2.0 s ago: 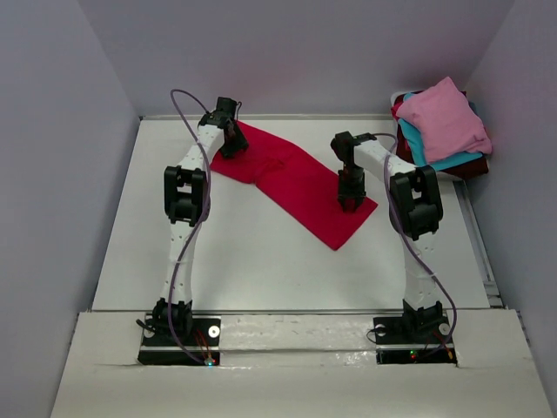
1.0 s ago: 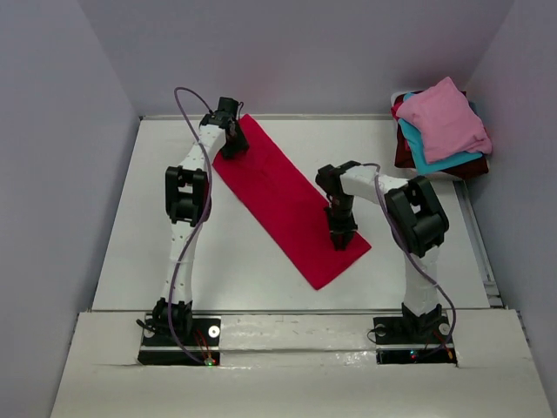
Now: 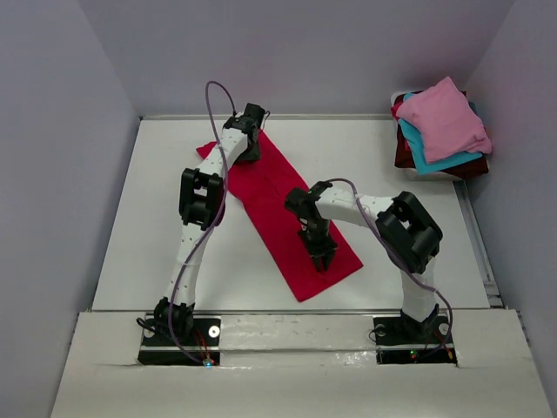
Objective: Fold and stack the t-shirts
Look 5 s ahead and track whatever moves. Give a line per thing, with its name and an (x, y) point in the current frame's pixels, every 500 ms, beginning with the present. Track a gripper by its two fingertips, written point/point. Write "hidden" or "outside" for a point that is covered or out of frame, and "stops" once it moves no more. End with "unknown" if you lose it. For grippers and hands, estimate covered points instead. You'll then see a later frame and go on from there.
red t-shirt: (286, 214) (286, 214) (286, 214) (287, 215) (286, 217) (290, 218) (293, 219) (299, 221) (304, 222) (307, 223) (309, 224)
robot's left gripper: (237, 164)/(250, 163) (240, 164)/(253, 163) (240, 164)/(253, 163) (240, 164)/(253, 163) (243, 164)/(256, 162) (250, 162)/(263, 163) (261, 163)/(274, 165) (272, 165)/(285, 167) (281, 165)/(293, 169) (294, 168)/(305, 171) (292, 167)/(307, 172)
robot's right gripper: (319, 272)/(324, 270) (323, 265)/(330, 263) (319, 257)/(328, 254) (324, 270)/(329, 268) (322, 275)/(323, 275) (307, 276)/(307, 276) (302, 277)/(302, 277) (301, 279)/(301, 279) (301, 281)/(302, 280) (299, 282)/(304, 279) (292, 276)/(313, 264)

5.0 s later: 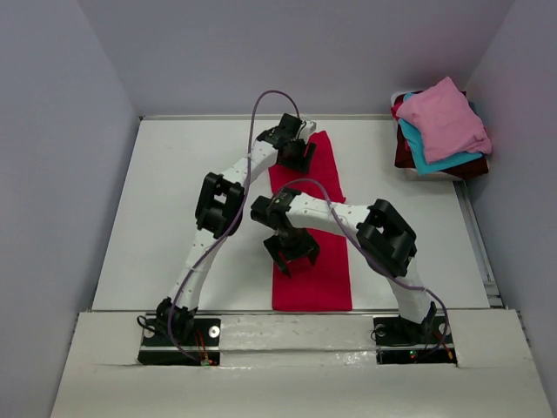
robot's left gripper: (292, 167)/(307, 172) (270, 161)/(289, 164) (261, 153)/(281, 155) (247, 155)/(267, 156) (238, 162)/(258, 161) (238, 170)/(258, 169) (238, 171)/(258, 169) (236, 171)/(256, 169) stops
robot's right gripper: (292, 276)/(313, 264) (304, 228)/(326, 224) (313, 206)/(331, 206) (313, 171)/(323, 173) (318, 162)/(327, 165) (313, 154)/(321, 157) (311, 148)/(320, 151) (312, 150)/(318, 153) (308, 150)/(314, 152) (309, 153)/(311, 154) (311, 156)/(311, 156)

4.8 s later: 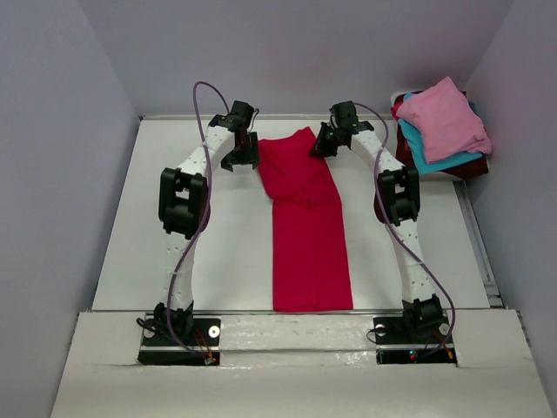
robot's left gripper: (234, 170)/(253, 168) (234, 170)/(253, 168) (234, 170)/(253, 168) (234, 170)/(253, 168) (234, 170)/(253, 168) (239, 167)/(258, 165) (271, 149)/(281, 147) (282, 155)/(288, 153) (275, 145)/(282, 143) (265, 135)/(270, 131) (264, 132)/(272, 128)
robot's right gripper: (310, 155)/(310, 155) (315, 156)/(315, 156) (318, 152)/(318, 152) (324, 152)/(324, 152) (328, 158)/(330, 159) (323, 149)/(332, 154) (318, 145)/(321, 147) (314, 154)/(316, 156) (311, 148)/(314, 150) (317, 136)/(321, 140) (316, 132)/(322, 137)

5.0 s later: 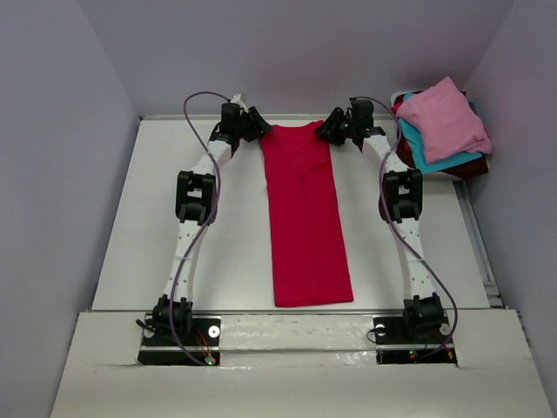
robot's left gripper: (264, 132)/(272, 128) (269, 126)/(285, 123) (259, 230)/(276, 226) (255, 274)/(269, 268) (264, 292)/(278, 286) (267, 298)/(280, 291) (274, 298)/(287, 292) (274, 299)/(288, 292) (275, 299)/(287, 293) (278, 299)/(281, 298) (278, 299)/(280, 298)
robot's right gripper: (316, 131)/(323, 137) (326, 119)/(340, 129) (343, 223)/(359, 234) (348, 264)/(364, 275) (346, 282)/(361, 295) (343, 292)/(356, 305) (341, 291)/(352, 303) (343, 280)/(355, 291) (339, 283)/(351, 295) (345, 288)/(351, 293) (345, 290)/(350, 294)

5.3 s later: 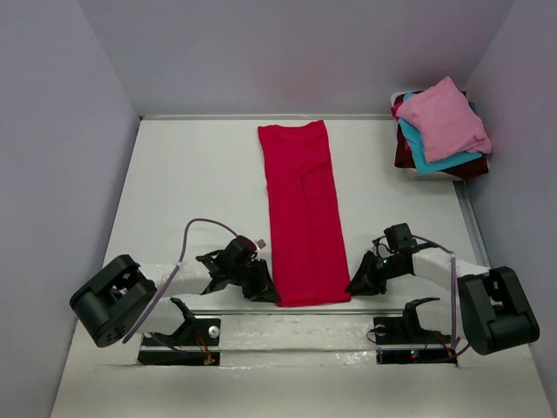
red t-shirt: (306, 216) (306, 218) (306, 222) (305, 215) (303, 203) (301, 195) (300, 189) (300, 186) (300, 185) stops
robot's left gripper: (278, 299)/(280, 298) (280, 300)/(280, 300) (282, 309)/(282, 309) (293, 288)/(293, 288) (287, 252)/(287, 252) (282, 217)/(282, 217) (274, 200)/(274, 200) (278, 192)/(278, 192) (275, 191)/(275, 191) (274, 187)/(274, 187) (259, 191)/(282, 184)
robot's right gripper: (345, 291)/(347, 293) (347, 294)/(347, 294) (351, 302)/(351, 302) (348, 275)/(348, 275) (343, 246)/(343, 246) (333, 208)/(333, 208) (327, 192)/(327, 192) (326, 188)/(326, 188) (324, 187)/(324, 187) (323, 183)/(323, 183) (316, 172)/(332, 183)

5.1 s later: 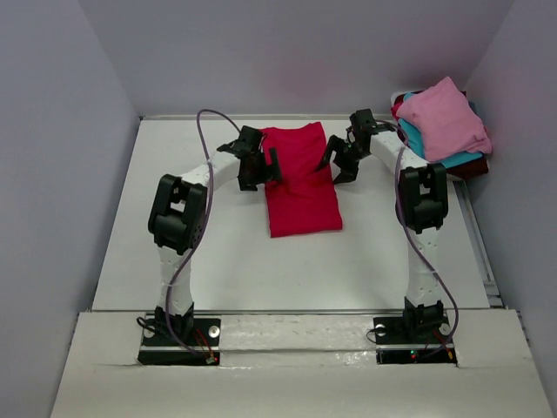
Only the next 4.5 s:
robot's left gripper: (258, 188)/(281, 181) (261, 182)/(284, 176) (284, 193)/(286, 192) (287, 189)/(287, 189) (275, 185)/(280, 184) (261, 183)/(278, 180) (257, 169)/(274, 166) (258, 169)/(275, 165) (259, 178)/(276, 175) (266, 182)/(283, 180)
robot's right gripper: (316, 171)/(333, 182) (325, 174)/(325, 175) (321, 183)/(321, 183) (318, 180)/(318, 180) (317, 178)/(317, 178) (320, 174)/(322, 176) (319, 164)/(322, 166) (318, 166)/(320, 168) (312, 175)/(314, 177) (306, 197)/(308, 198)

